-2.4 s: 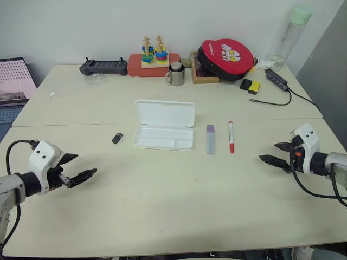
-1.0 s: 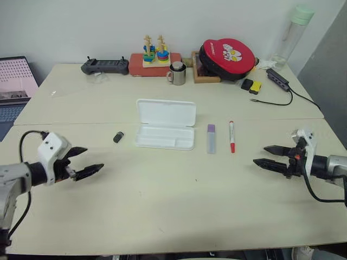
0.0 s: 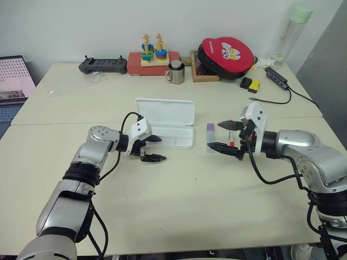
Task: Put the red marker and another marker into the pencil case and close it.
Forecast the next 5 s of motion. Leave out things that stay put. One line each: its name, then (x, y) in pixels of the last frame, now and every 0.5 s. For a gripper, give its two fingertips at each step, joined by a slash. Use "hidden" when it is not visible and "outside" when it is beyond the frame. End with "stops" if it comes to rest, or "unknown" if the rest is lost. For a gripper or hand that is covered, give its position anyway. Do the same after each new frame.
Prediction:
white plastic pencil case: (165, 125) (164, 131) (164, 138) (164, 145) (164, 145) (164, 145) (158, 146) (157, 146) (159, 145) stops
red and white marker: (231, 136) (231, 136) (231, 136) (231, 136) (231, 136) (231, 136) (227, 105) (196, 91) (179, 121) (161, 152) (162, 152)
purple-capped highlighter: (210, 139) (210, 139) (210, 139) (210, 139) (210, 138) (209, 137) (204, 137) (203, 136) (205, 136) stops
left gripper: (162, 140)/(166, 158) (164, 149)/(167, 161) (164, 159)/(167, 167) (165, 167)/(167, 172) (183, 140)/(190, 158) (192, 126)/(203, 148) (177, 125)/(189, 145) (151, 131)/(165, 148) (139, 136)/(154, 153) (128, 142)/(144, 158) (144, 140)/(158, 158)
right gripper: (217, 125)/(207, 144) (216, 126)/(206, 147) (215, 129)/(205, 151) (213, 133)/(205, 156) (230, 138)/(217, 145) (233, 140)/(223, 139) (232, 112)/(226, 113) (204, 95)/(199, 101) (185, 116)/(182, 126) (166, 136)/(164, 151) (180, 133)/(174, 146)

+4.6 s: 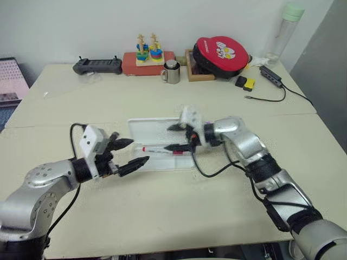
purple-capped highlighter: (207, 136) (207, 136) (207, 136) (207, 136) (197, 90) (159, 123) (149, 153) (148, 162) (149, 165) stops
left gripper: (134, 141)/(150, 157) (147, 139)/(160, 158) (160, 138)/(171, 158) (171, 135)/(180, 157) (147, 131)/(161, 149) (120, 146)/(136, 161) (111, 156)/(128, 171) (107, 154)/(125, 168) (98, 144)/(118, 153) (106, 138)/(123, 144) (110, 137)/(119, 141)
right gripper: (166, 129)/(164, 148) (183, 134)/(177, 146) (200, 138)/(190, 144) (211, 141)/(201, 142) (204, 95)/(196, 101) (171, 122)/(166, 132) (158, 148)/(156, 159) (154, 150)/(153, 164) (149, 127)/(144, 153) (149, 99)/(138, 126) (151, 98)/(140, 125)

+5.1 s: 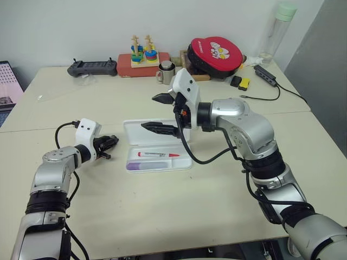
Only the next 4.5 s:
white plastic pencil case: (157, 145) (157, 145) (160, 145) (162, 144) (162, 144) (162, 144) (160, 145) (159, 151) (160, 157) (162, 157)
small black eraser: (111, 140) (129, 135) (169, 140) (181, 159) (182, 161) (182, 161) (180, 162) hidden hidden hidden
left gripper: (111, 137)/(118, 140) (128, 132)/(134, 136) (169, 135)/(174, 141) (183, 152)/(187, 162) (187, 150)/(191, 167) (157, 132)/(170, 150) (128, 121)/(146, 136) (124, 129)/(141, 144) (122, 137)/(138, 151) (108, 135)/(127, 145)
right gripper: (152, 98)/(141, 125) (169, 105)/(159, 131) (192, 126)/(186, 151) (195, 135)/(190, 161) (195, 135)/(188, 160) (191, 108)/(182, 126) (181, 101)/(177, 107) (174, 132)/(173, 134) (177, 151)/(176, 154) (192, 140)/(191, 144)

